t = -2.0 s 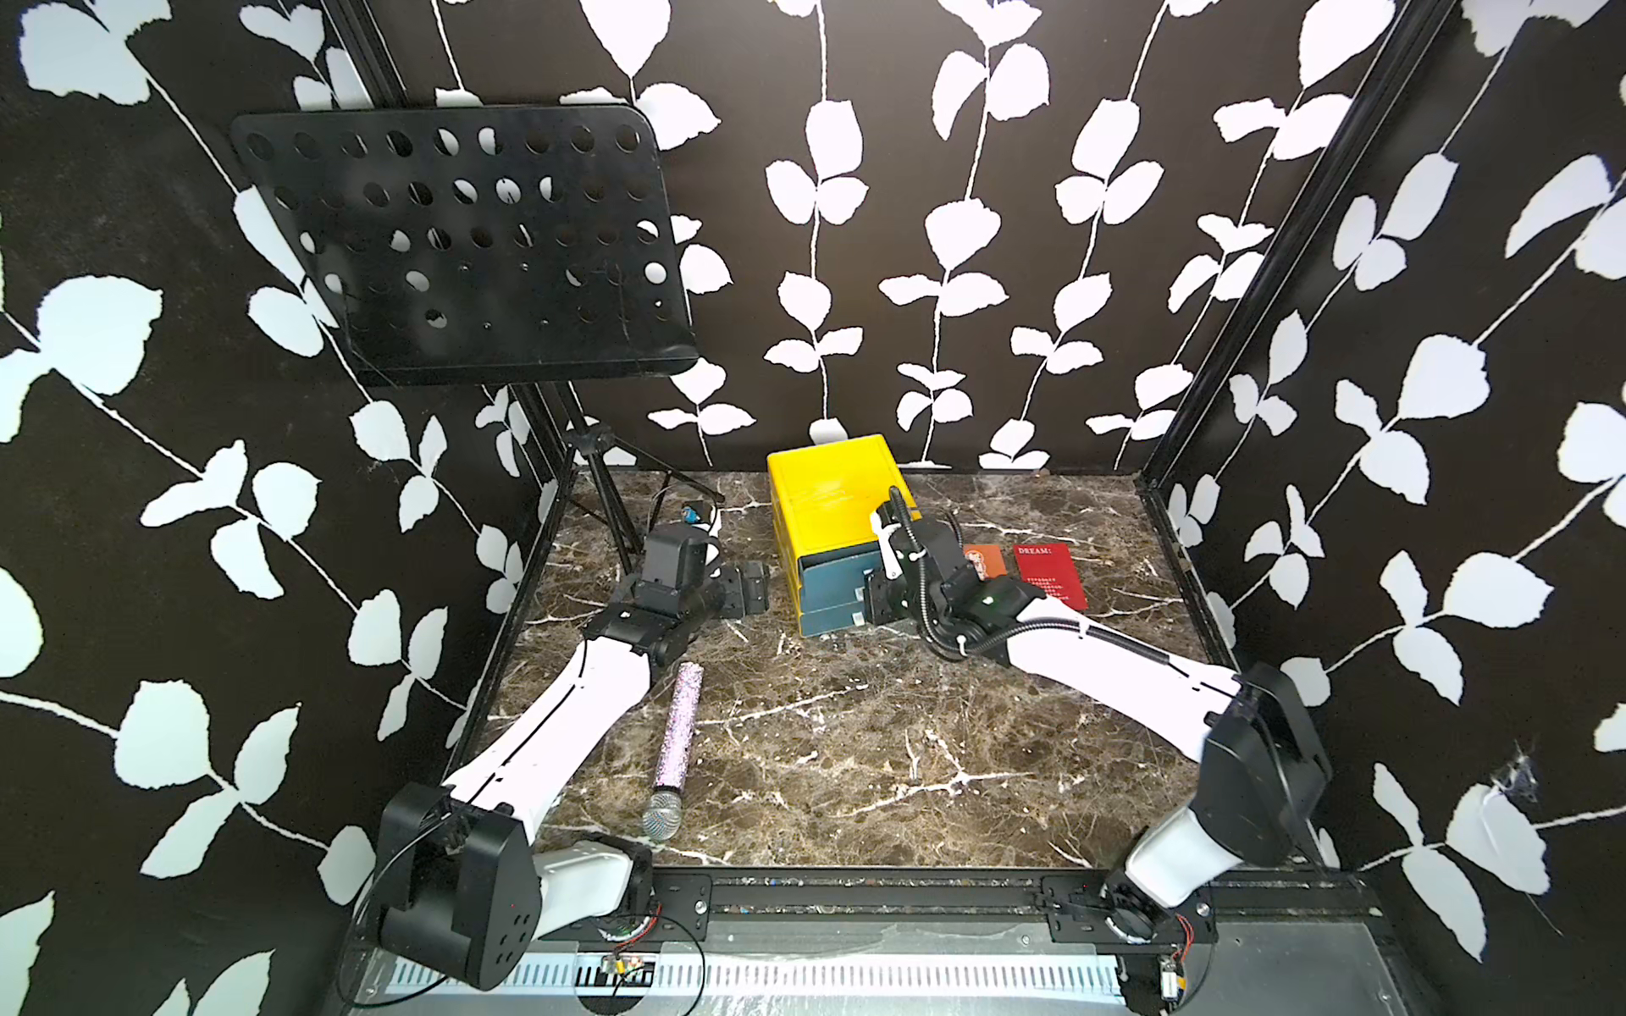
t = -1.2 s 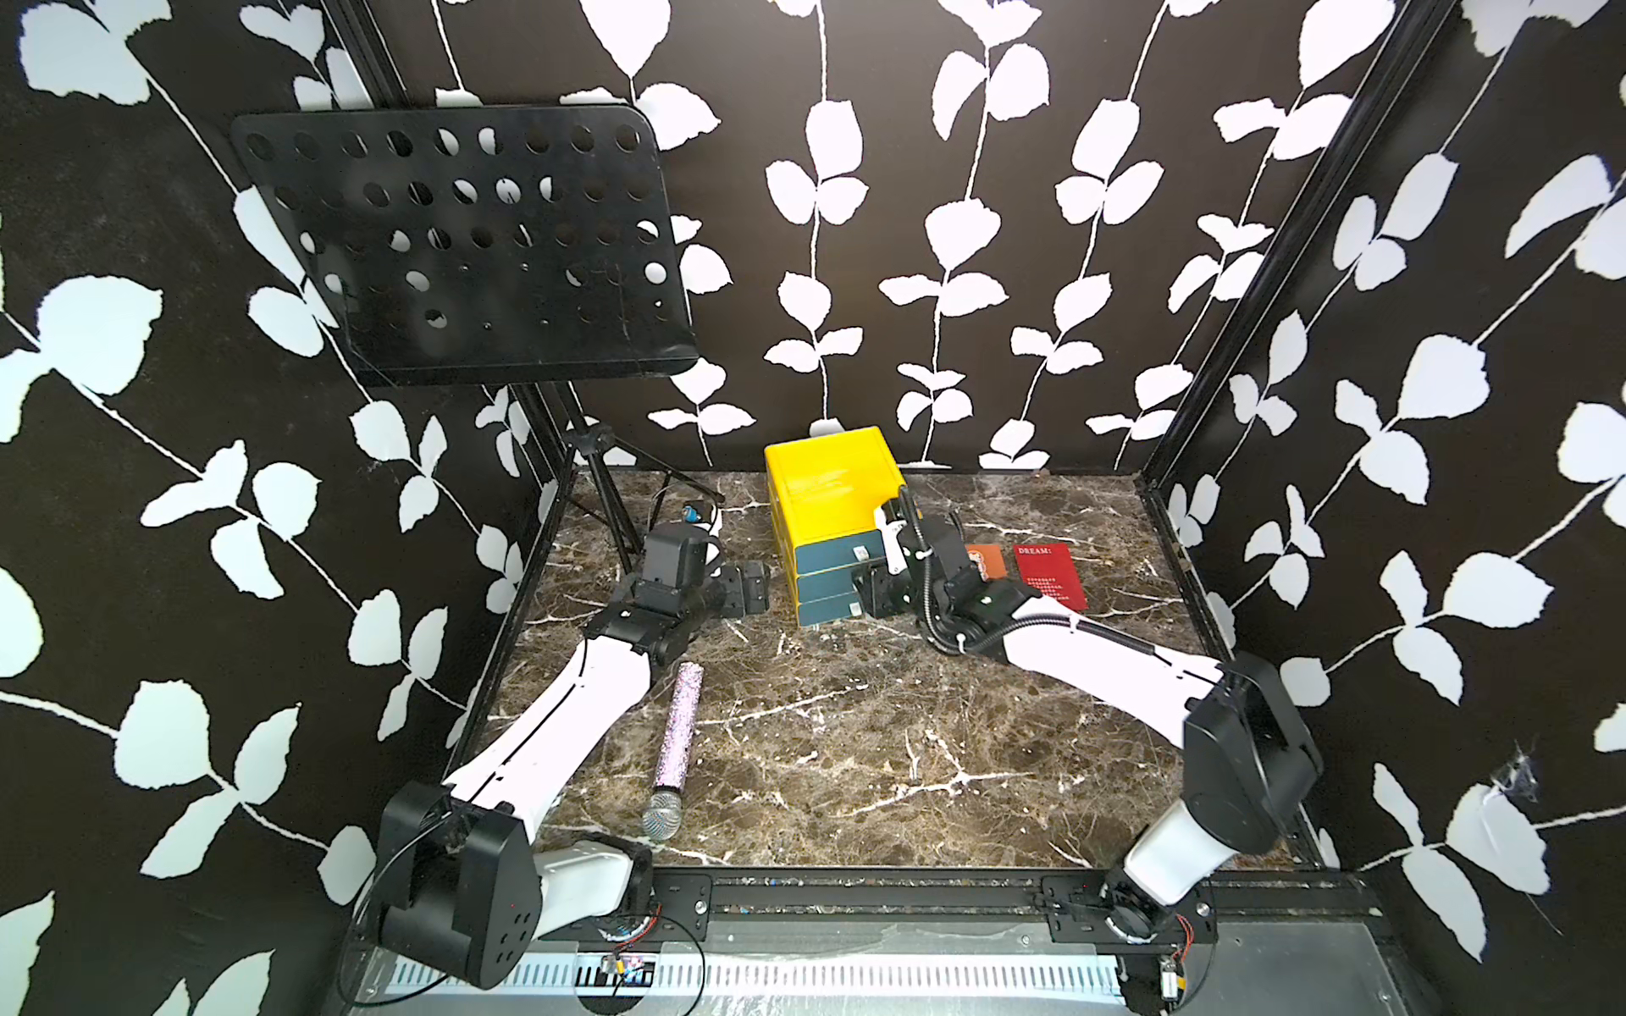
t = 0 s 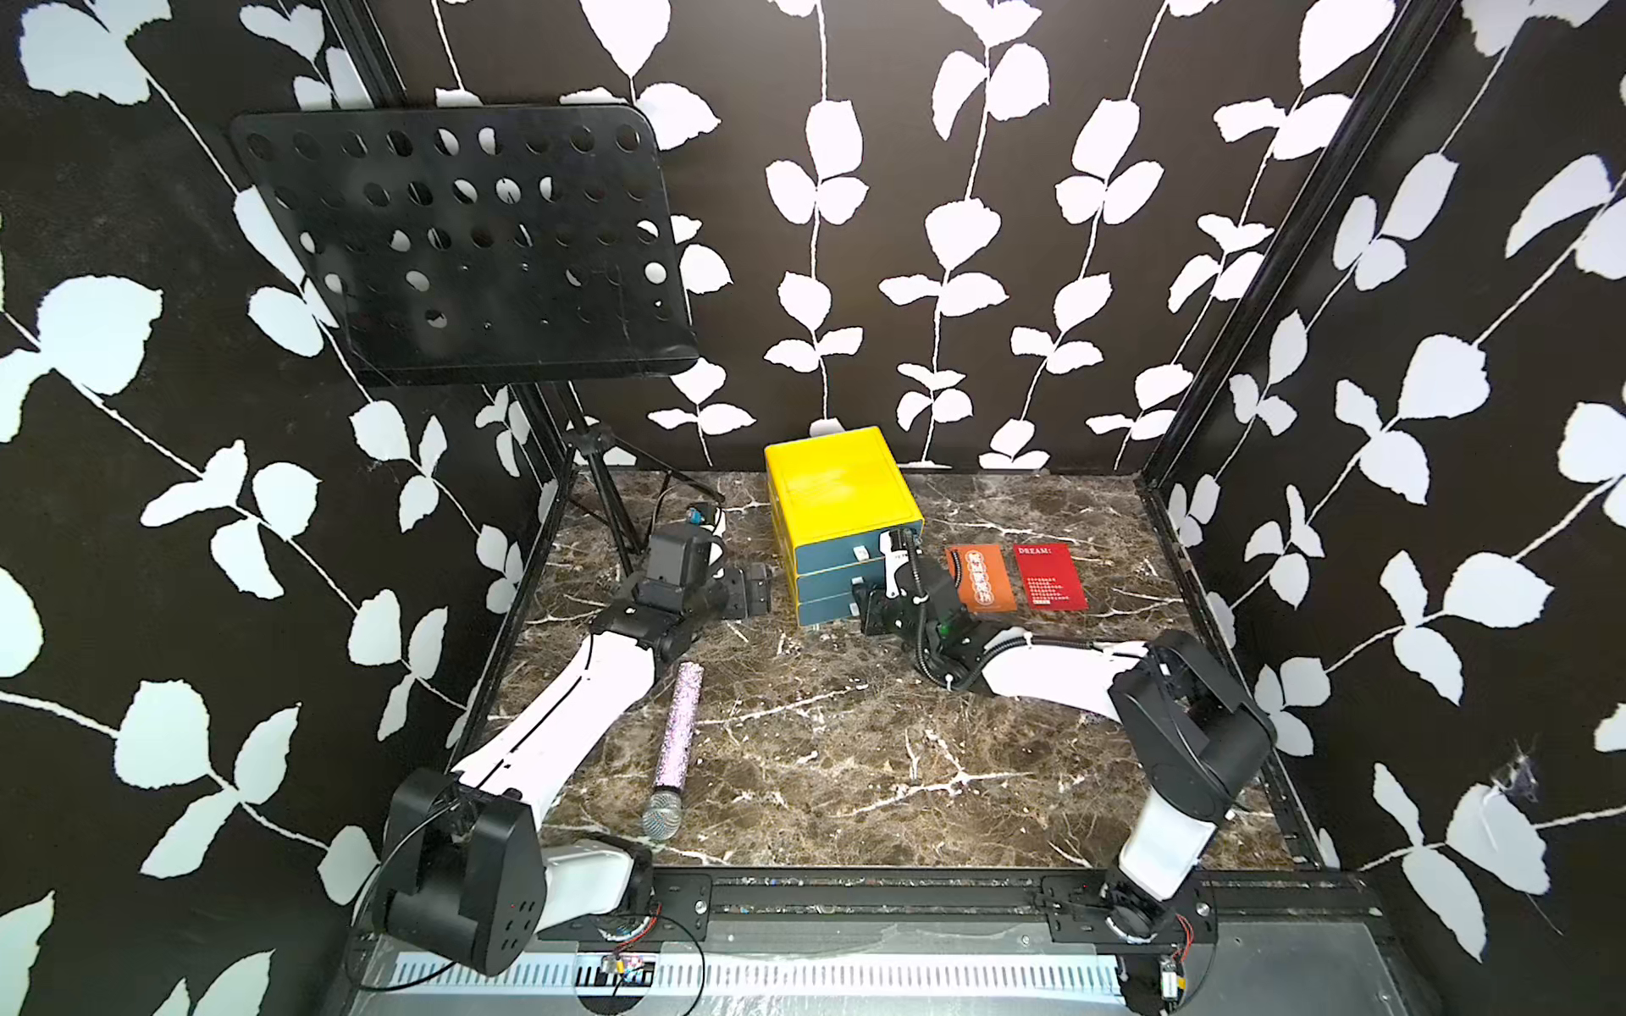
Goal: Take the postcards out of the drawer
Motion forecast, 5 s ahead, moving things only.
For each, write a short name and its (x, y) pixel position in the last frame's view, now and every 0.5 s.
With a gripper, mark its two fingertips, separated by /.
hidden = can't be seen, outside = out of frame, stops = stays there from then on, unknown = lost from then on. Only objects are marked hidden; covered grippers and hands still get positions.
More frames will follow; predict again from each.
teal middle drawer: (844, 538) (849, 558) (855, 578) (868, 610) (871, 617) (871, 616) (871, 615) (873, 611) (871, 606) stops
red postcard with white characters: hidden hidden (844, 592) (858, 620) (861, 627) (862, 627) (863, 627) (865, 624) (861, 619) (850, 616) (841, 615)
left gripper: (770, 577)/(770, 607) (770, 577)/(770, 607) (770, 577)/(770, 607) (772, 577)/(772, 607) (776, 575)/(776, 605) (789, 583)/(792, 614) (804, 595)/(811, 625) (813, 599)/(821, 630) (818, 601)/(825, 631) stops
right gripper: (856, 587)/(859, 597) (868, 610)/(870, 620) (879, 633)/(882, 643) (896, 666)/(898, 676) (893, 663)/(904, 689) (880, 640)/(892, 670) (865, 615)/(875, 643) (857, 599)/(868, 627) (849, 593)/(860, 620) (840, 589)/(853, 614) (844, 582)/(859, 607)

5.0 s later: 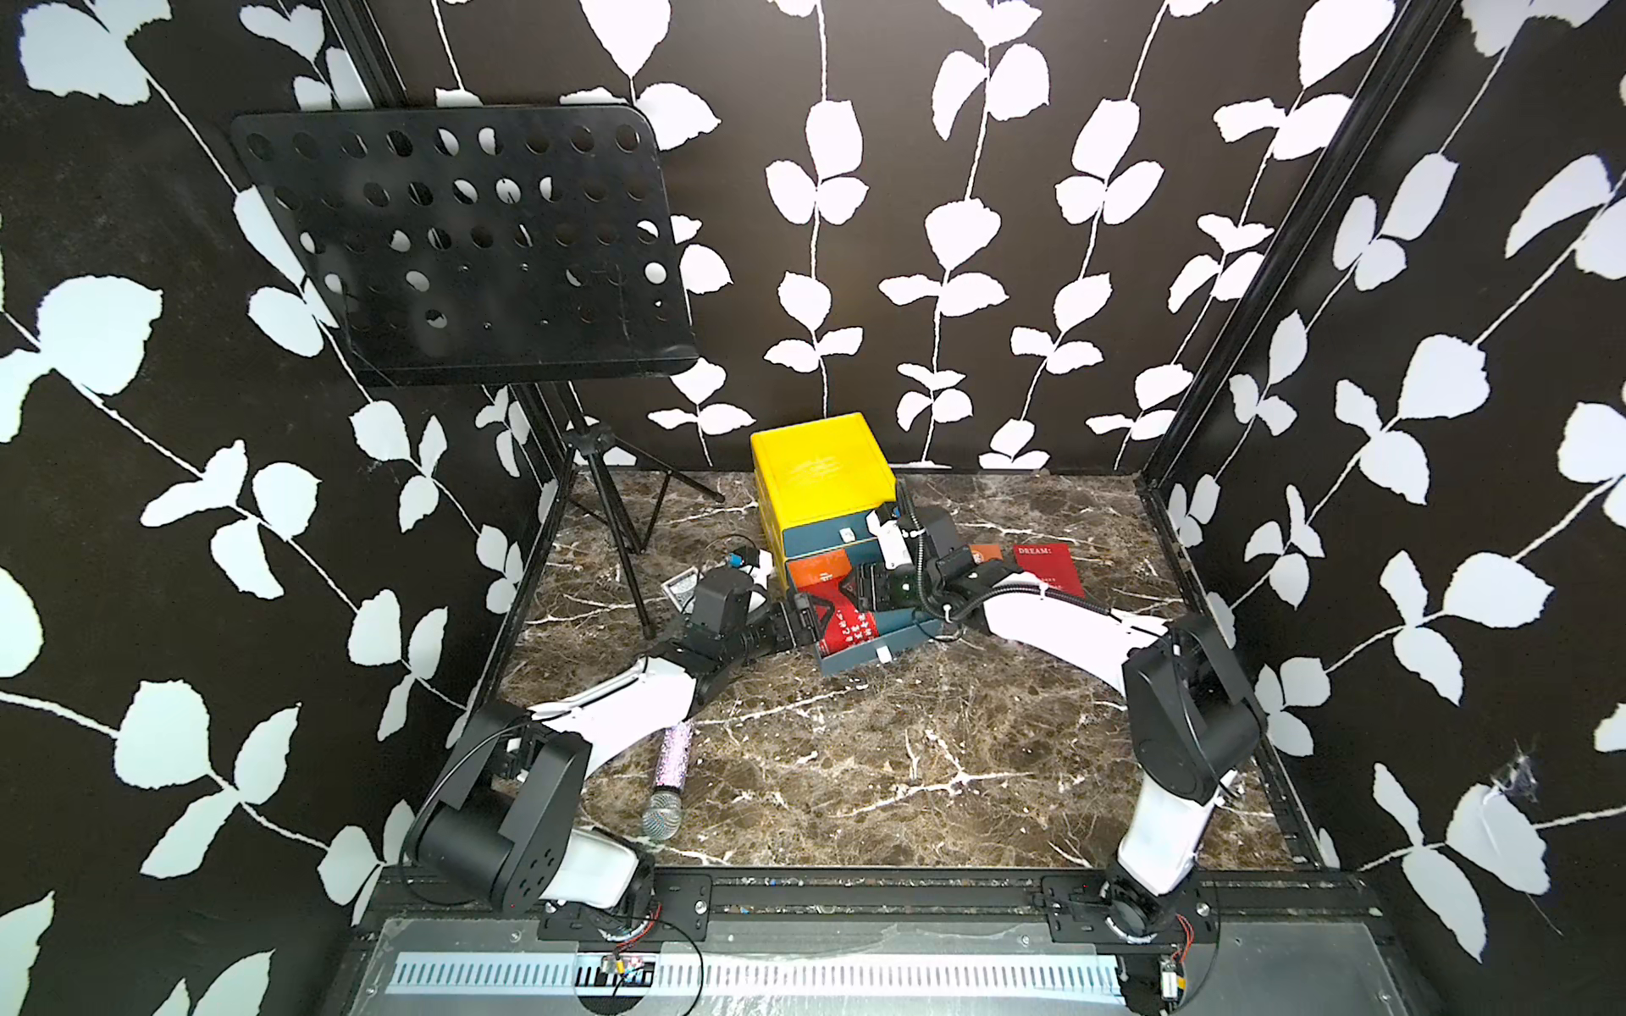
red postcard with white characters: (841, 615) (844, 612) (836, 611) (828, 612) (828, 612) (828, 612) (828, 610) (828, 606) (830, 600) (836, 591) (850, 583)
left gripper: (828, 605)/(823, 635) (828, 605)/(823, 632) (831, 598)/(826, 625) (831, 594)/(826, 622) (831, 594)/(826, 622) (831, 594)/(826, 622) (824, 590)/(821, 619) (808, 580)/(810, 609) (796, 573)/(801, 604) (798, 579)/(802, 611) (801, 585)/(803, 618)
right gripper: (844, 582)/(859, 607) (836, 584)/(849, 610) (834, 581)/(846, 605) (836, 579)/(846, 597) (834, 579)/(846, 595) (837, 580)/(845, 591) (840, 580)/(845, 588) (845, 577)/(848, 584) (850, 572)/(853, 579) (859, 560)/(862, 568) (875, 551)/(878, 559)

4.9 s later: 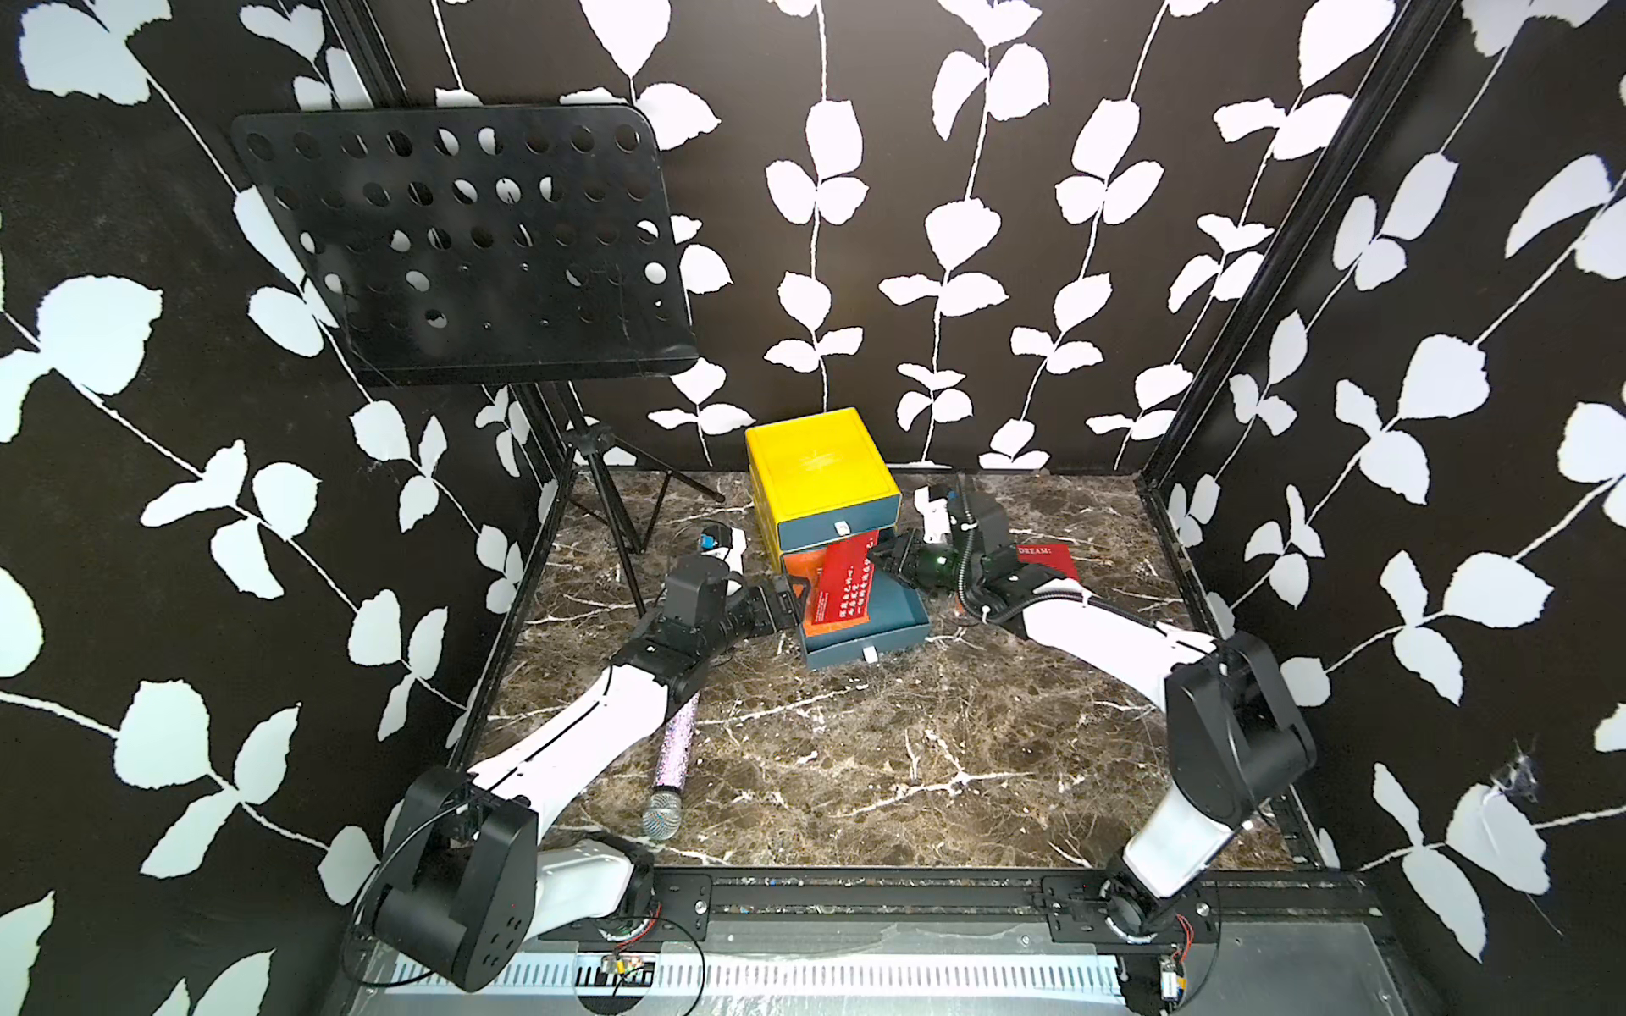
red postcard with white characters: (841, 584) (887, 579) (973, 597) (988, 681) (973, 685) (957, 689) stops
left gripper: (800, 584)/(803, 617) (805, 589)/(805, 622) (826, 577)/(823, 612) (823, 569)/(823, 605) (820, 572)/(821, 607) (817, 575)/(819, 610) (818, 580)/(818, 615) (823, 587)/(819, 620) stops
right gripper: (866, 551)/(869, 559) (912, 551)/(915, 559) (999, 574)/(1001, 582) (1009, 650)/(1011, 658) (996, 636)/(1002, 648) (983, 621)/(994, 638) (958, 607)/(970, 629) (914, 594)/(923, 619) (870, 582)/(877, 610) (835, 574)/(842, 604) (822, 574)/(833, 601)

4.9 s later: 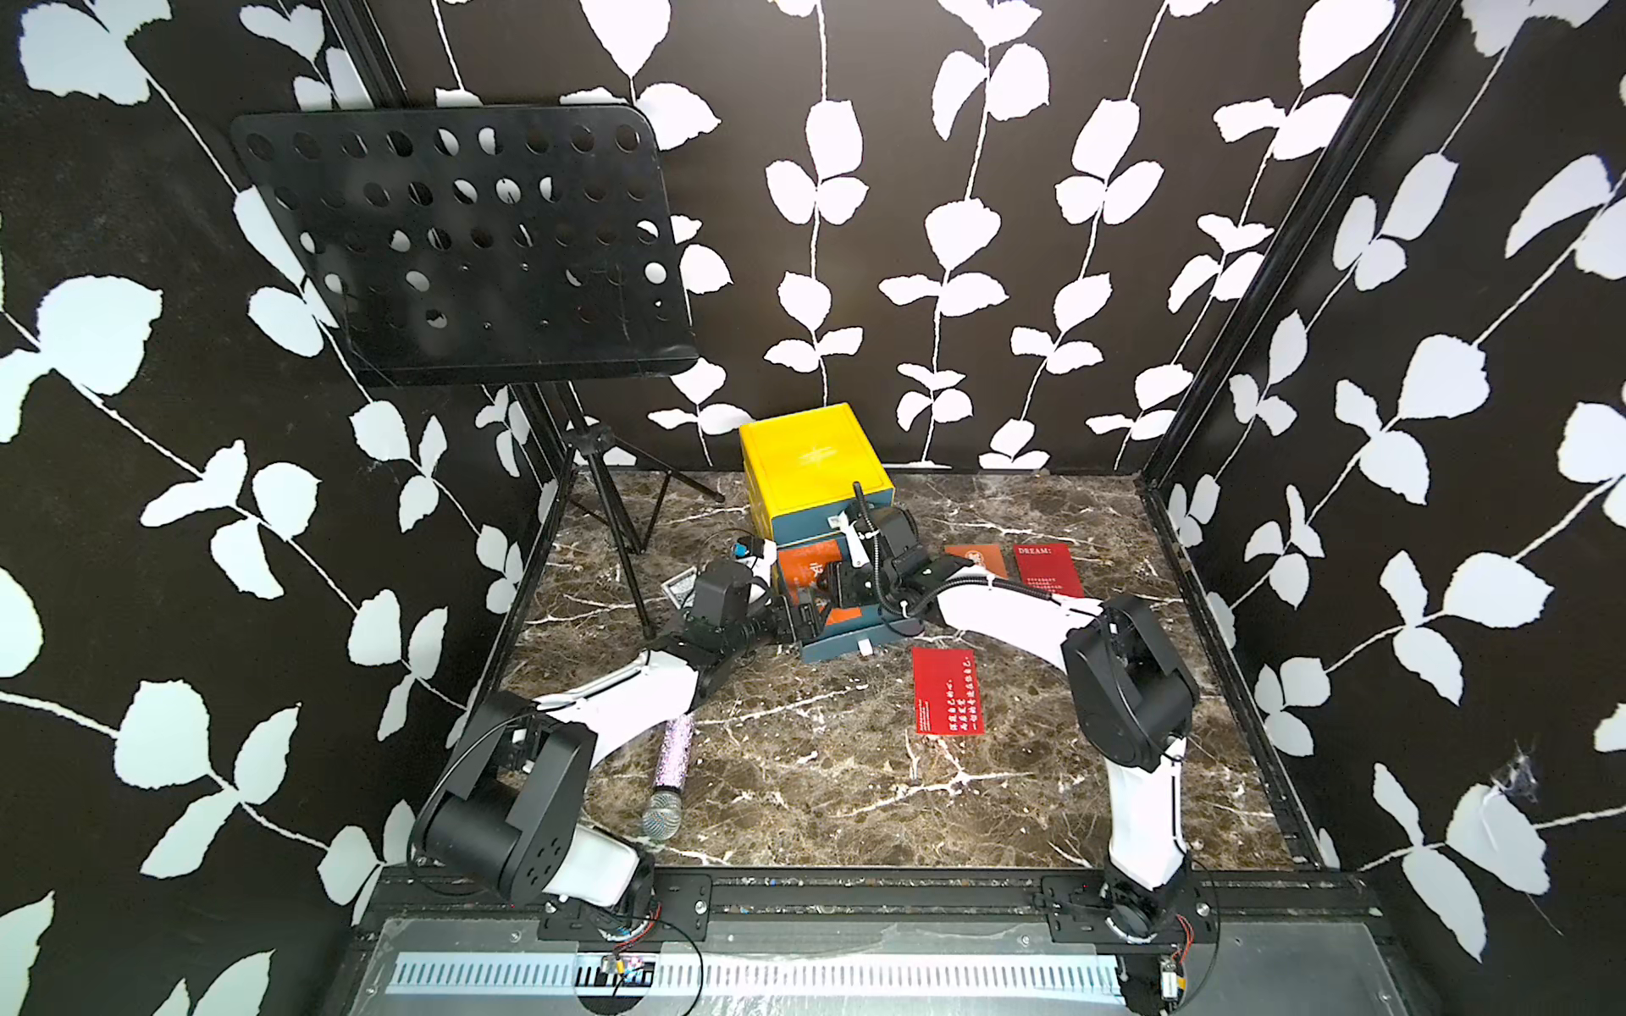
orange postcard with large calligraphy: (821, 584) (816, 584) (810, 579) (808, 579) (826, 581) (877, 594) (949, 616) (1007, 643) (1015, 685) (1029, 684) (1029, 685)
left gripper: (826, 599)/(818, 630) (828, 597)/(818, 630) (828, 597)/(818, 630) (828, 597)/(818, 630) (817, 591)/(813, 624) (814, 586)/(811, 620) (816, 581)/(812, 616) (818, 577)/(813, 612) (818, 577)/(813, 612) (813, 577)/(809, 612) (790, 578)/(790, 612)
right gripper: (823, 574)/(833, 602) (816, 574)/(831, 597) (818, 564)/(833, 587) (826, 571)/(833, 582) (844, 571)/(848, 580) (894, 585)/(897, 592) (966, 607)/(969, 615) (1026, 634)/(1028, 642) (1039, 670)/(1041, 681) (1047, 658)/(1049, 683) (1000, 656)/(1011, 681)

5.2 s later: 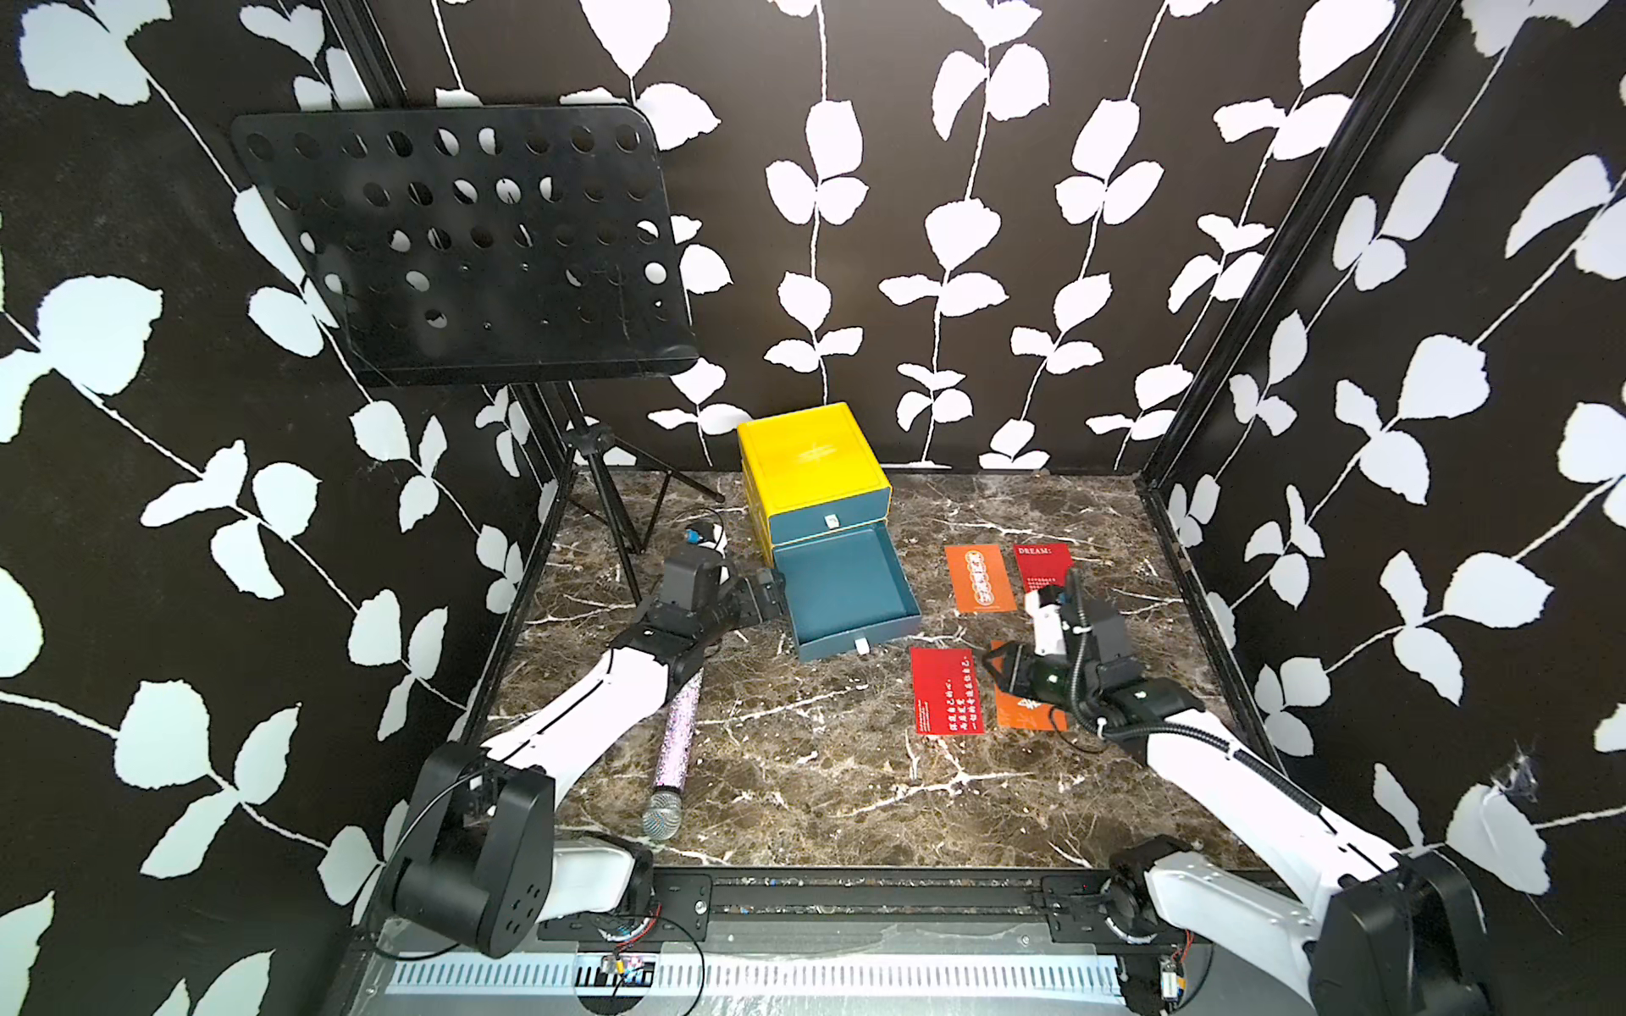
teal middle drawer: (846, 589) (846, 589) (846, 589) (842, 580) (830, 554) (818, 526) (813, 513) stops
left gripper: (780, 579)/(783, 612) (767, 580)/(772, 613) (758, 586)/(763, 621) (755, 591)/(760, 626) (755, 589)/(760, 622) (756, 584)/(761, 619) (759, 565)/(764, 599) (769, 510)/(772, 546) (778, 490)/(782, 526) stops
right gripper: (981, 655)/(996, 681) (899, 659)/(920, 693) (859, 652)/(878, 687) (852, 638)/(865, 674) (839, 606)/(848, 644) (819, 576)/(827, 614) (811, 559)/(819, 597) (820, 577)/(830, 612) (816, 578)/(825, 612) (818, 579)/(821, 604) (829, 597)/(831, 615)

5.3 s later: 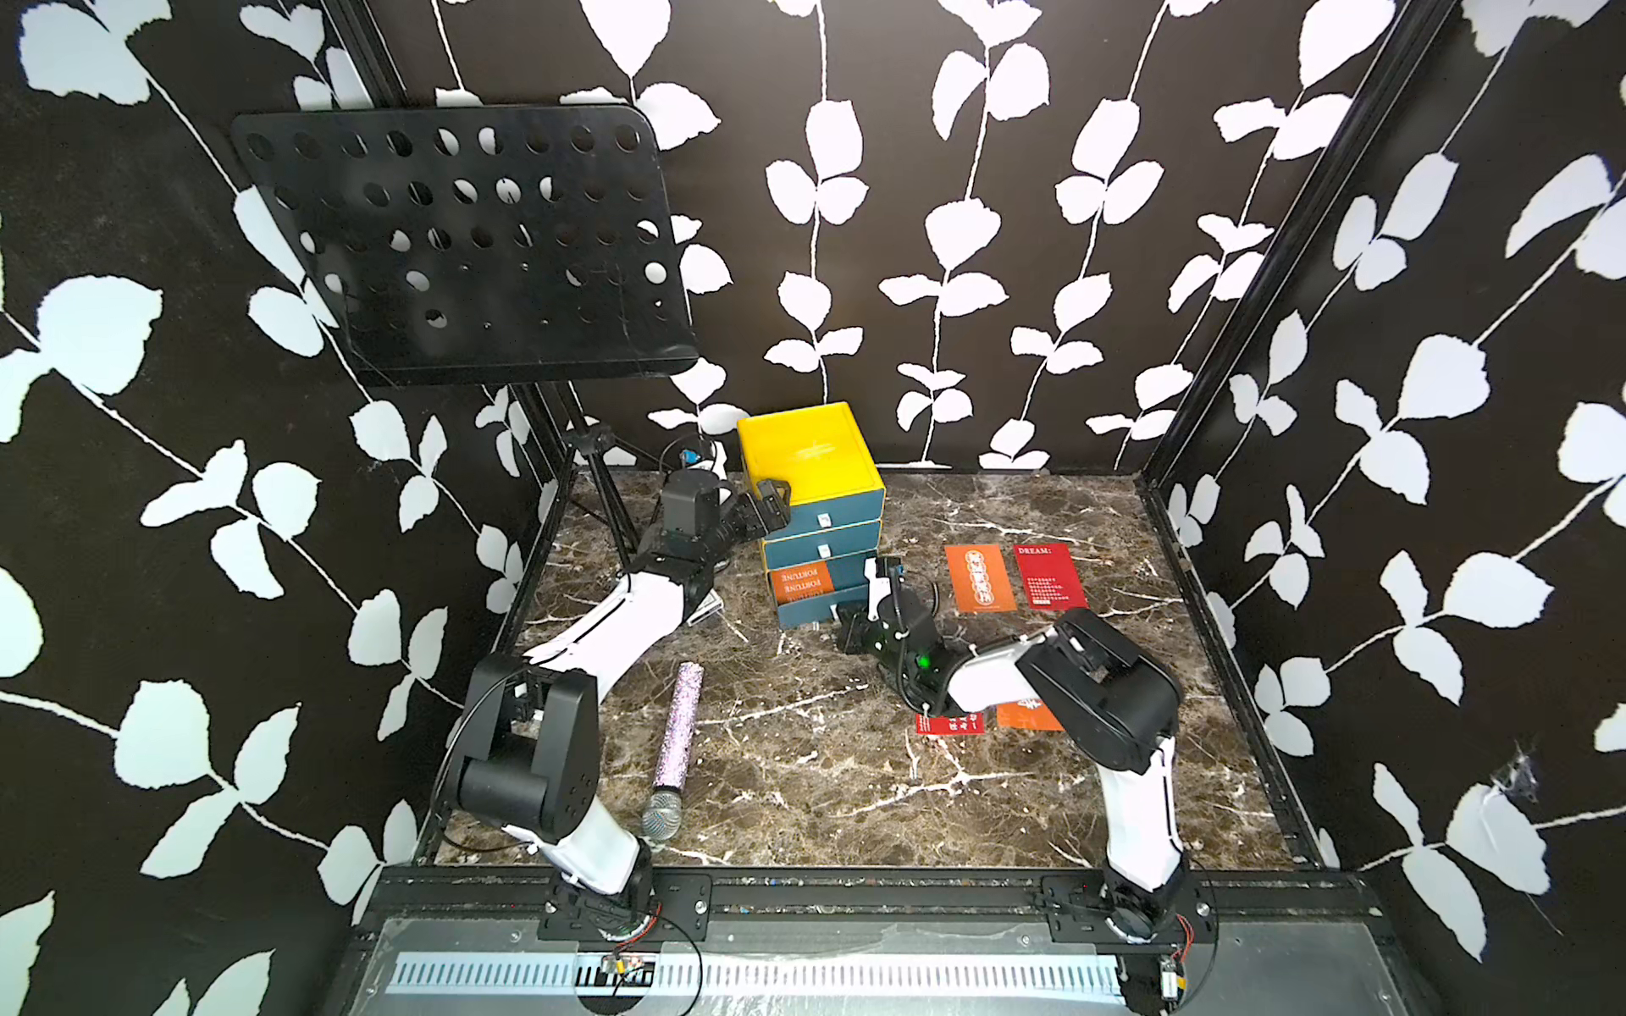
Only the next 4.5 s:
teal bottom drawer: (823, 577) (831, 620) stops
orange postcard with small text: (800, 584) (805, 625) (808, 632) (808, 632) (808, 632) (808, 632) (808, 632) (803, 632) stops
left gripper: (785, 485)/(788, 523) (785, 485)/(788, 523) (783, 495)/(785, 531) (777, 569)/(772, 605) (783, 625)/(775, 658) (805, 635)/(790, 665) stops
right gripper: (836, 610)/(838, 627) (836, 663)/(841, 678) (849, 671)/(861, 701) (877, 615)/(889, 648) (828, 607)/(844, 630) (823, 592)/(836, 617) (816, 602)/(821, 630) (803, 607)/(813, 627) (805, 601)/(817, 619) (811, 601)/(820, 613)

